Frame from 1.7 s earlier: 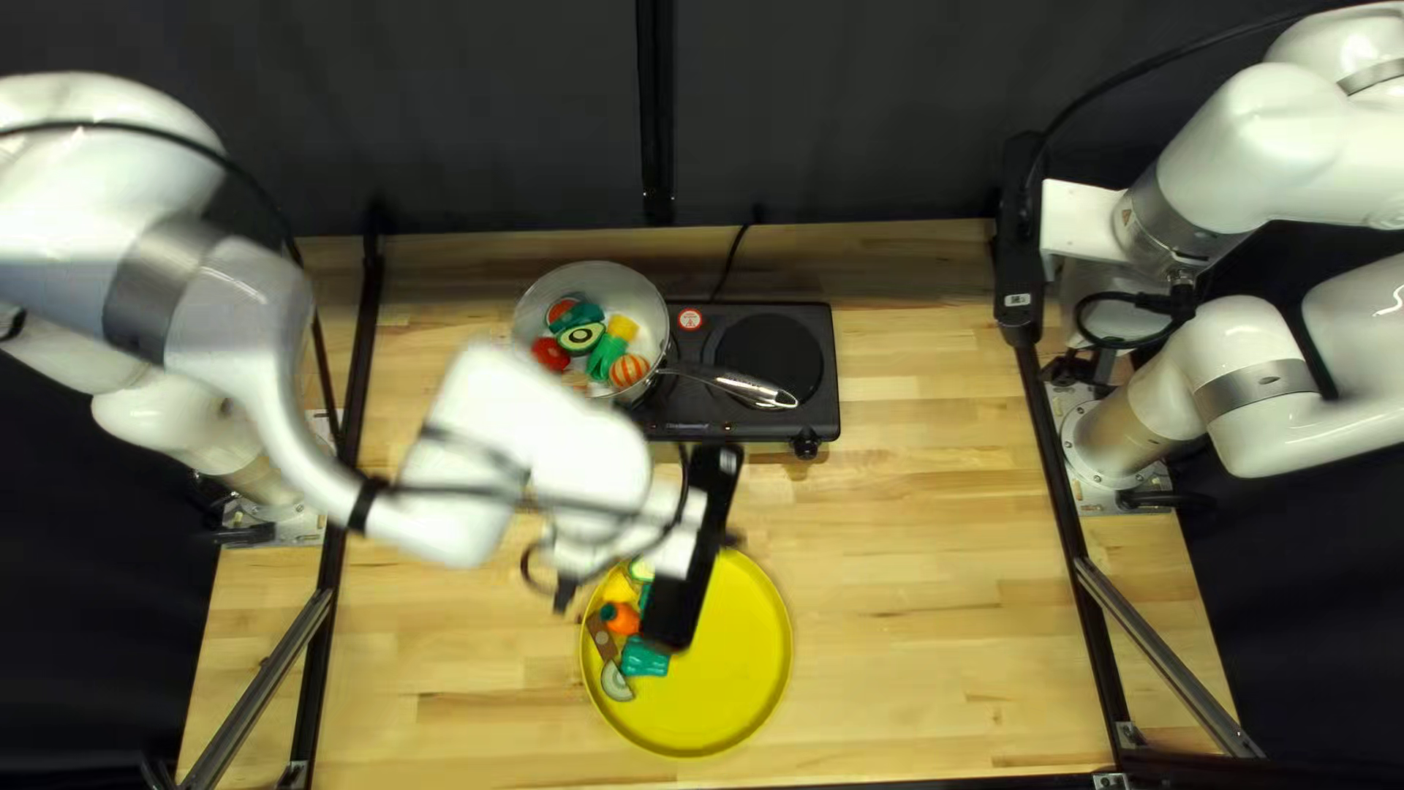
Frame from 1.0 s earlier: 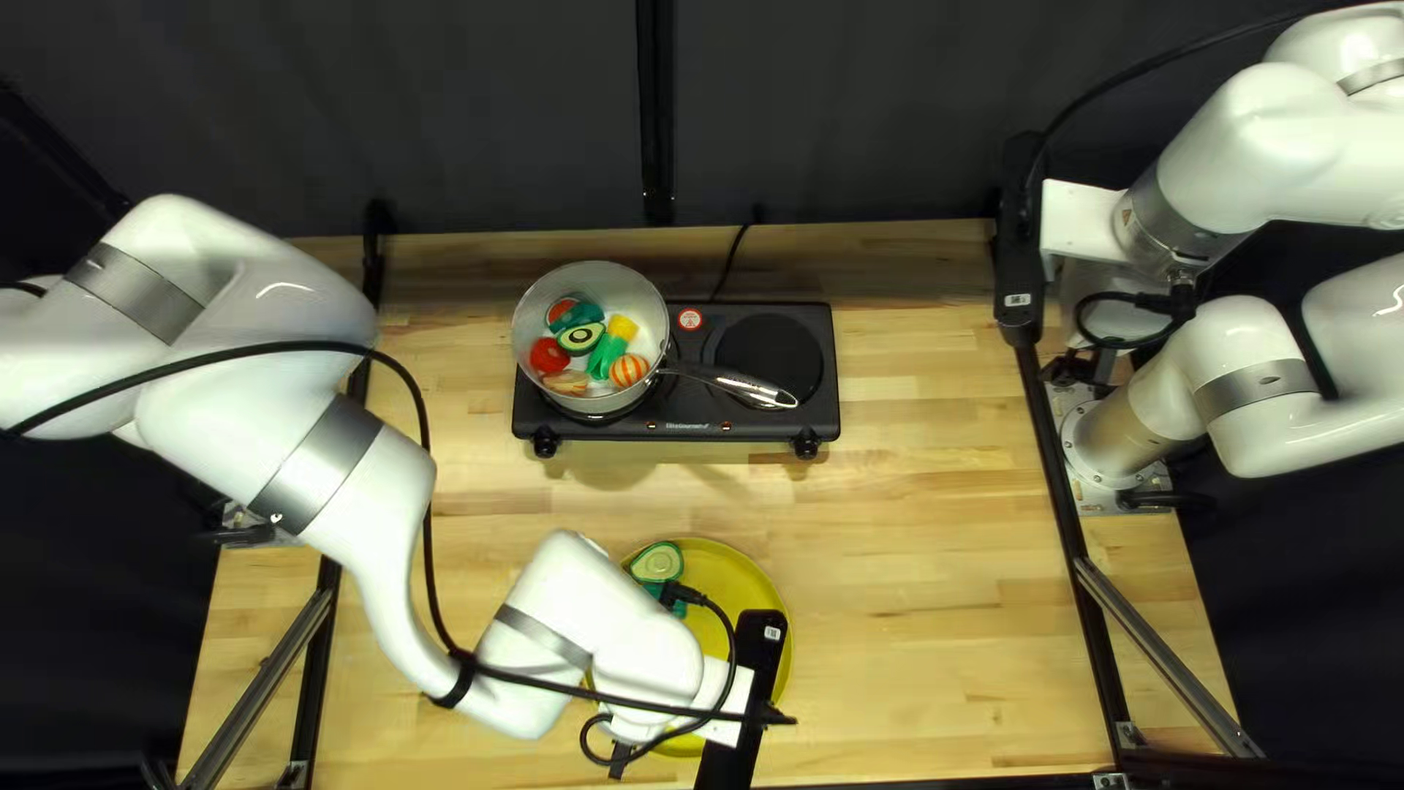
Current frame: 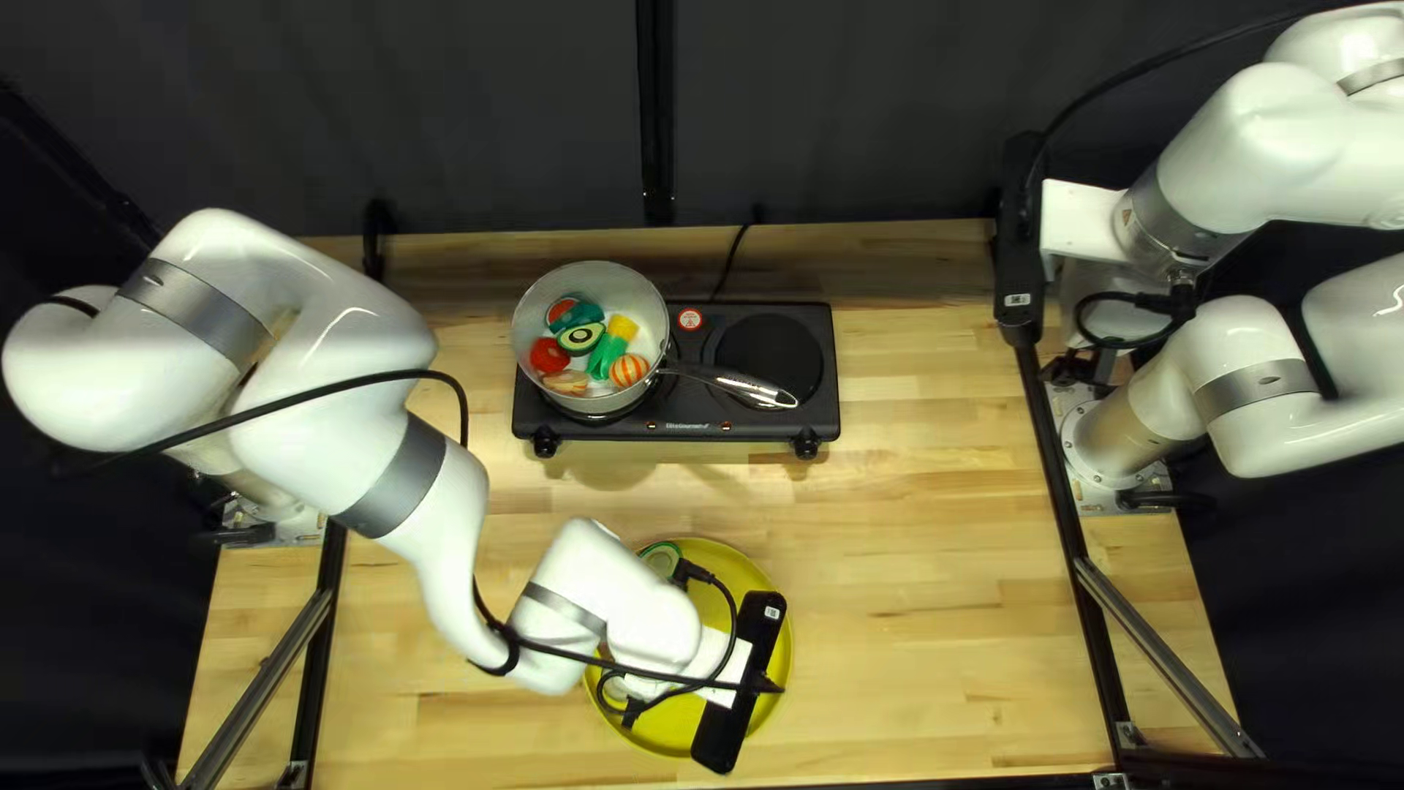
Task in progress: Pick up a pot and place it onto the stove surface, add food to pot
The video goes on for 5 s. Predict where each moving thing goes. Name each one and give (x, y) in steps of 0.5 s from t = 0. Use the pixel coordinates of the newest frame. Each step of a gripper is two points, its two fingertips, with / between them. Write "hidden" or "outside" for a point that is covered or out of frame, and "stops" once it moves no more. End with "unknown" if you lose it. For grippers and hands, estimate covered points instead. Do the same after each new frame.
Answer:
orange toy carrot piece: hidden hidden hidden hidden hidden hidden (575, 336) hidden hidden hidden (592, 380)
left gripper: (621, 665)/(647, 592) (623, 650)/(642, 599) (625, 639)/(638, 603) (622, 631)/(635, 596) (601, 569)/(618, 531) (574, 433)/(595, 387) (557, 384)/(584, 328) (553, 429)/(585, 362) (567, 507)/(604, 436) (601, 621)/(641, 553) (619, 678)/(661, 612)

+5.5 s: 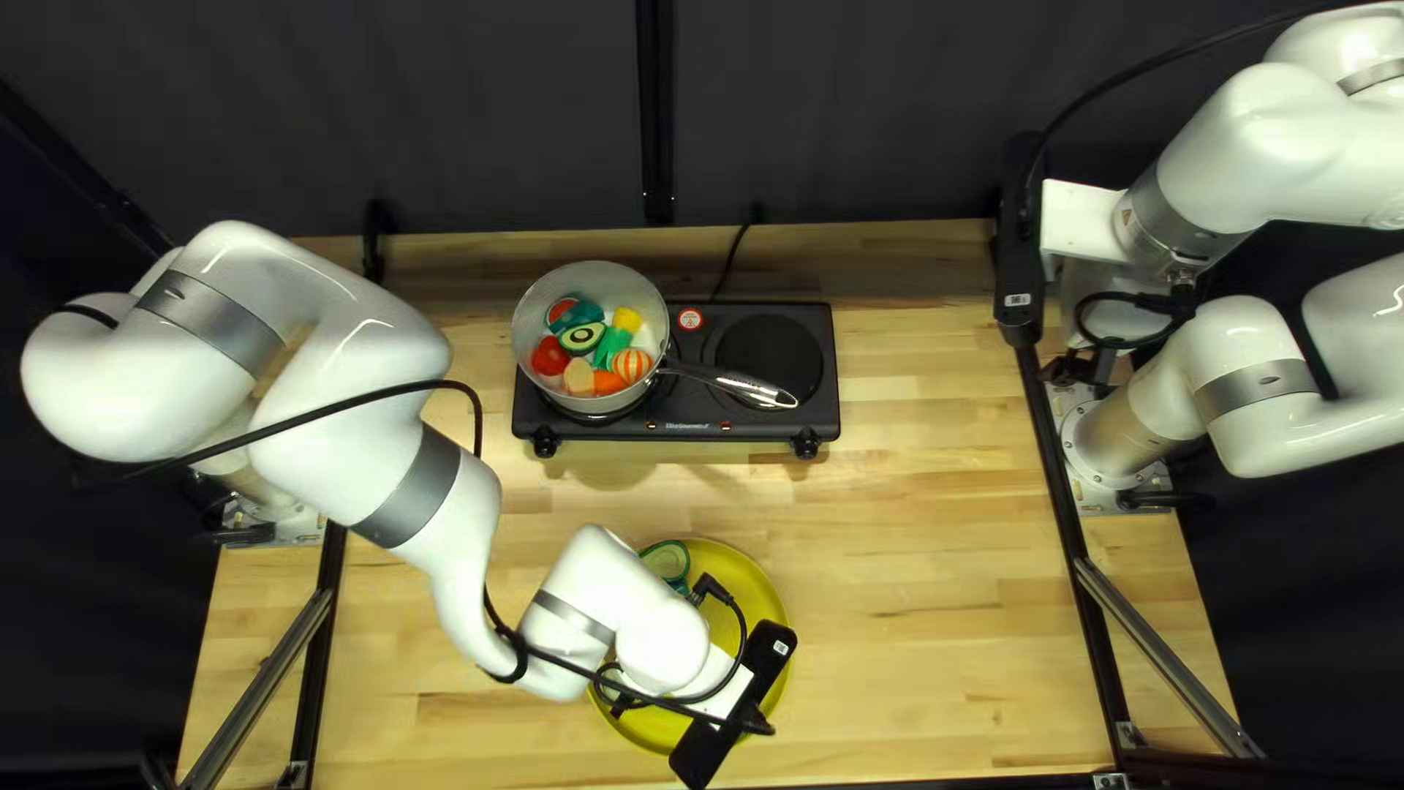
green toy pepper half: hidden hidden hidden hidden (597, 503) (593, 426) (592, 341) (603, 345) (600, 357) stops
left gripper: (619, 674)/(663, 608) (621, 669)/(662, 608) (627, 656)/(652, 621) (622, 652)/(646, 617) (594, 565)/(619, 528) (575, 445)/(601, 407) (572, 359)/(598, 321) (580, 363)/(609, 319) (566, 364)/(609, 308) (569, 464)/(612, 398) (592, 613)/(626, 542)

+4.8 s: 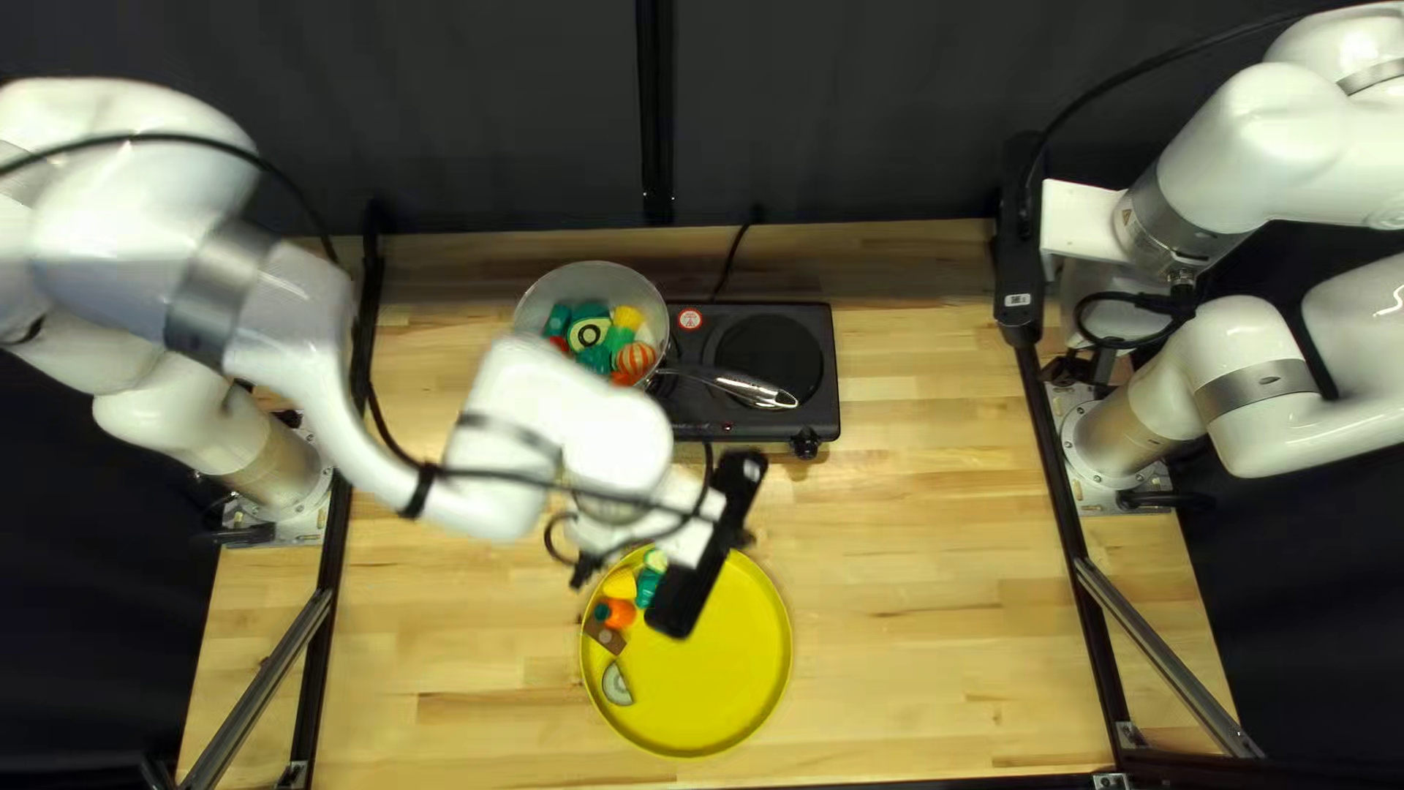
left gripper: (581, 582)/(619, 513) (604, 647)/(634, 574) (610, 688)/(640, 612) (592, 683)/(629, 611) (592, 695)/(635, 628) (589, 700)/(636, 636) (586, 705)/(638, 643) (586, 707)/(638, 645) (596, 696)/(628, 657) (601, 692)/(623, 662) (594, 626)/(616, 598)

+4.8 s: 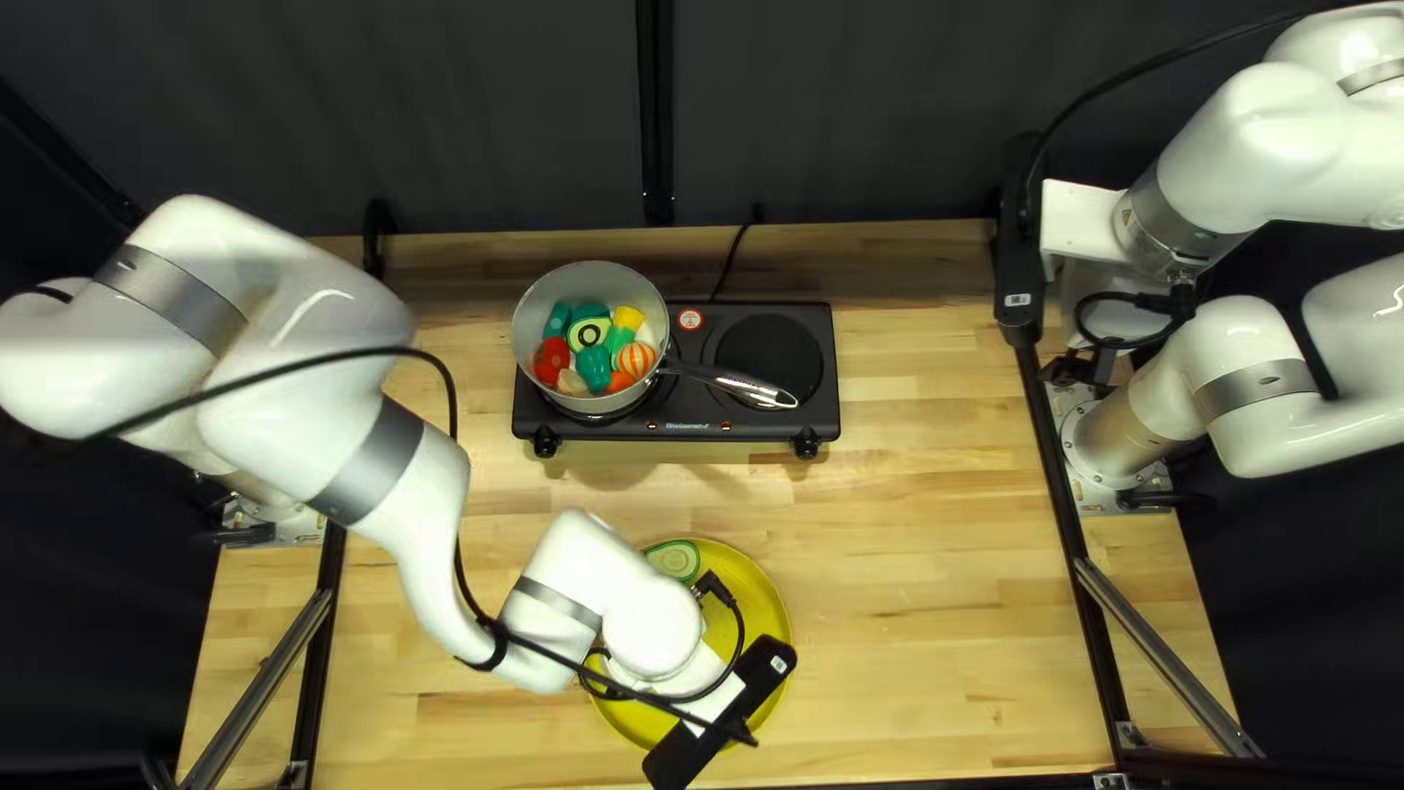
toy kiwi slice: hidden hidden hidden (571, 311) (571, 329) (567, 354) stops
left gripper: (603, 685)/(625, 656) (574, 500)/(598, 473) (558, 366)/(581, 339) (560, 325)/(582, 296) (559, 329)/(591, 291) (552, 341)/(600, 285) (571, 490)/(609, 420) (601, 659)/(625, 576) (632, 654)/(655, 572) (644, 650)/(667, 569) (653, 660)/(671, 580)

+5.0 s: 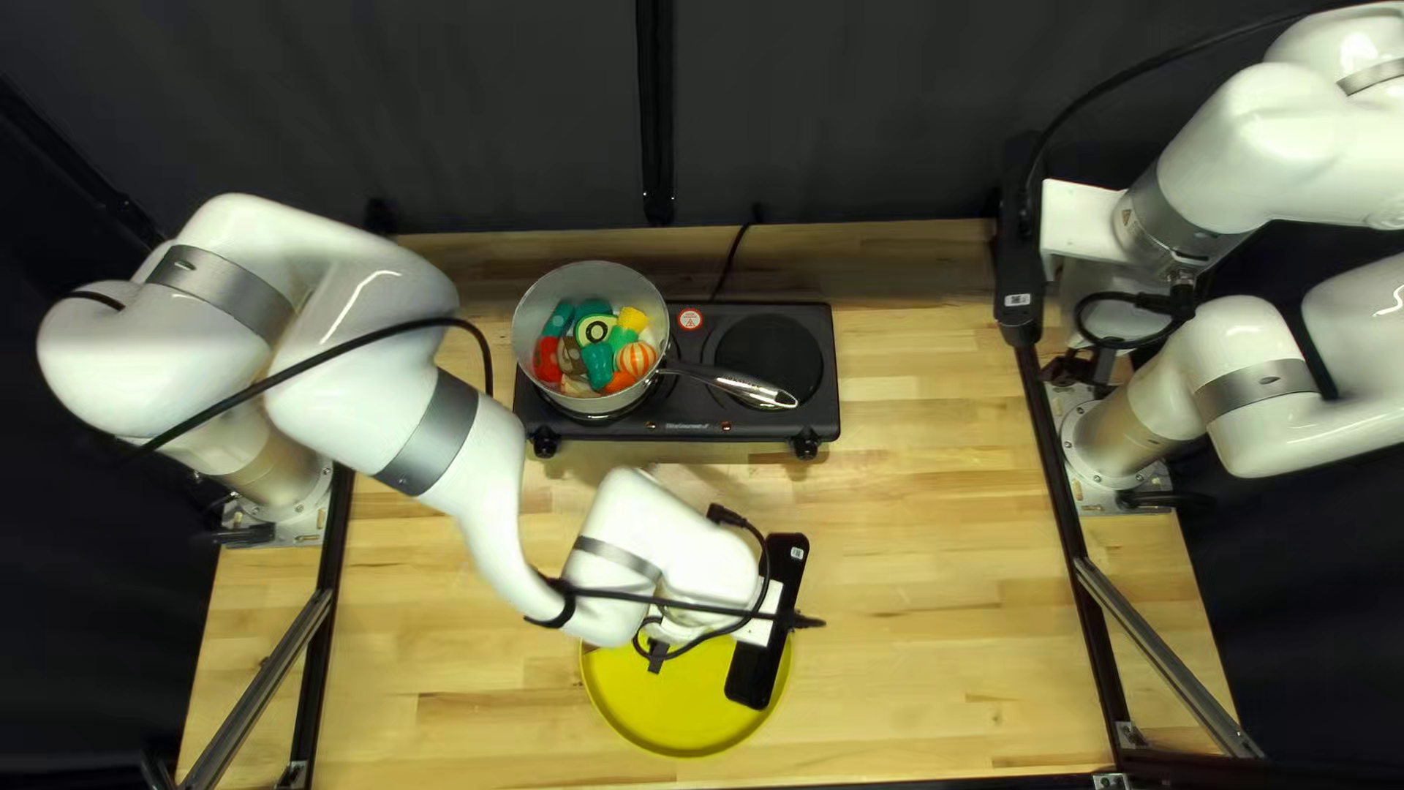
left gripper: (654, 661)/(671, 582) (617, 694)/(639, 615) (599, 704)/(624, 626) (592, 698)/(624, 623) (581, 691)/(622, 622) (577, 687)/(619, 625) (579, 659)/(605, 623) (578, 662)/(603, 629) (574, 660)/(601, 628) stops

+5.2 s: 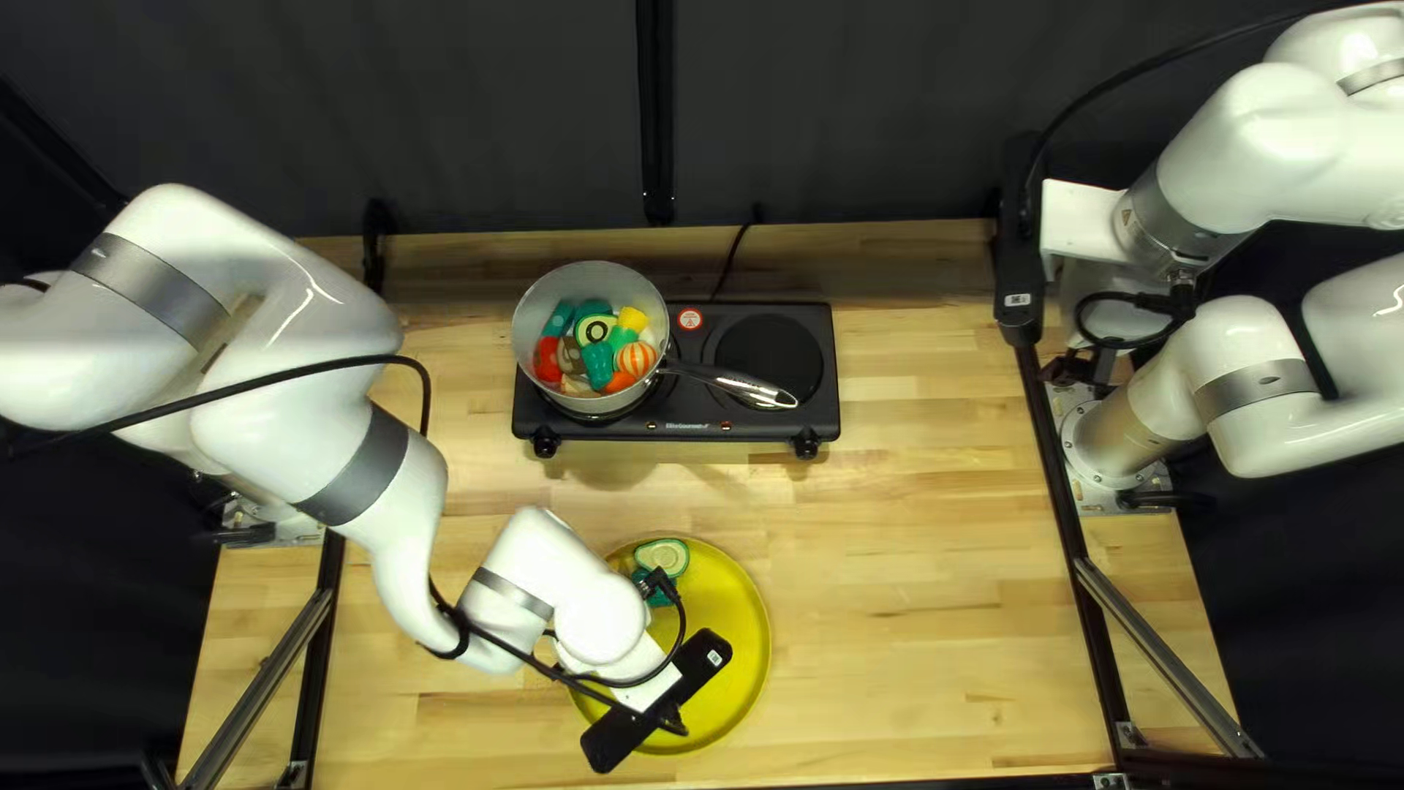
left gripper: (570, 650)/(597, 623) (566, 633)/(593, 606) (553, 470)/(579, 443) (556, 385)/(584, 359) (548, 377)/(595, 334) (542, 445)/(596, 386) (544, 532)/(588, 466) (558, 578)/(587, 503) (574, 622)/(585, 538) (578, 665)/(586, 579) (592, 669)/(599, 582)

